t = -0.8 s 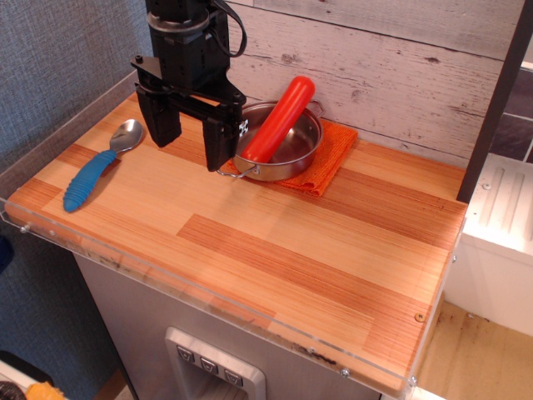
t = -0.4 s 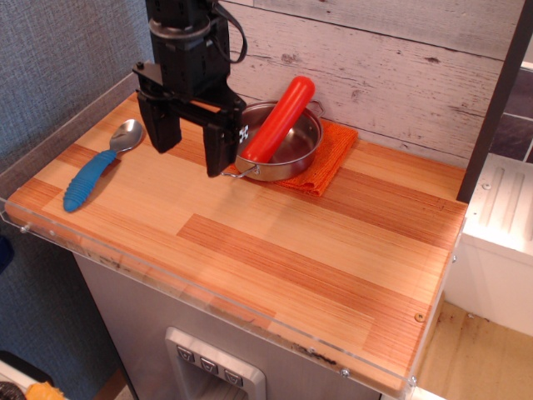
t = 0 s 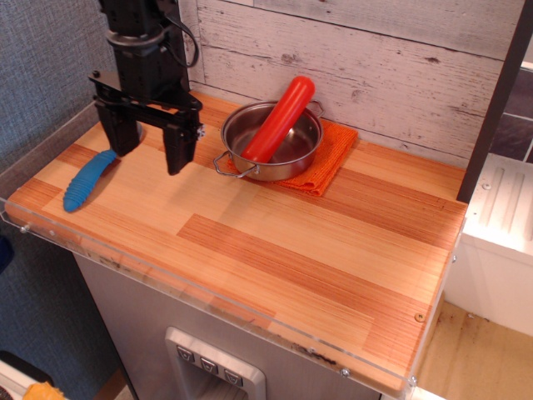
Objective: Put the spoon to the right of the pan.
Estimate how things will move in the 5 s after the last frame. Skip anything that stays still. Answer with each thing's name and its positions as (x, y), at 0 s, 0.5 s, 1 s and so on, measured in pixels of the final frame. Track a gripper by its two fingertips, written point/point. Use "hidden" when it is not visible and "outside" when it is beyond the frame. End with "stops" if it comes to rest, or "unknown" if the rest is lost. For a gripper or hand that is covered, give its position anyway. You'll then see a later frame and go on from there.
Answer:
spoon with blue handle: (100, 166) (100, 166) (100, 166) (100, 166) (101, 168) (105, 141) (216, 143) (322, 179) (407, 228) (380, 222) (357, 219)
black robot gripper: (125, 153)/(177, 173) (79, 157)/(134, 177) (59, 163)/(114, 182) (65, 171)/(114, 189) (75, 177)/(106, 189) (81, 149)/(108, 160) (192, 153)/(220, 165) (298, 190)/(326, 204) (383, 241)/(414, 256) (353, 234)/(386, 250) (321, 214)/(365, 237)

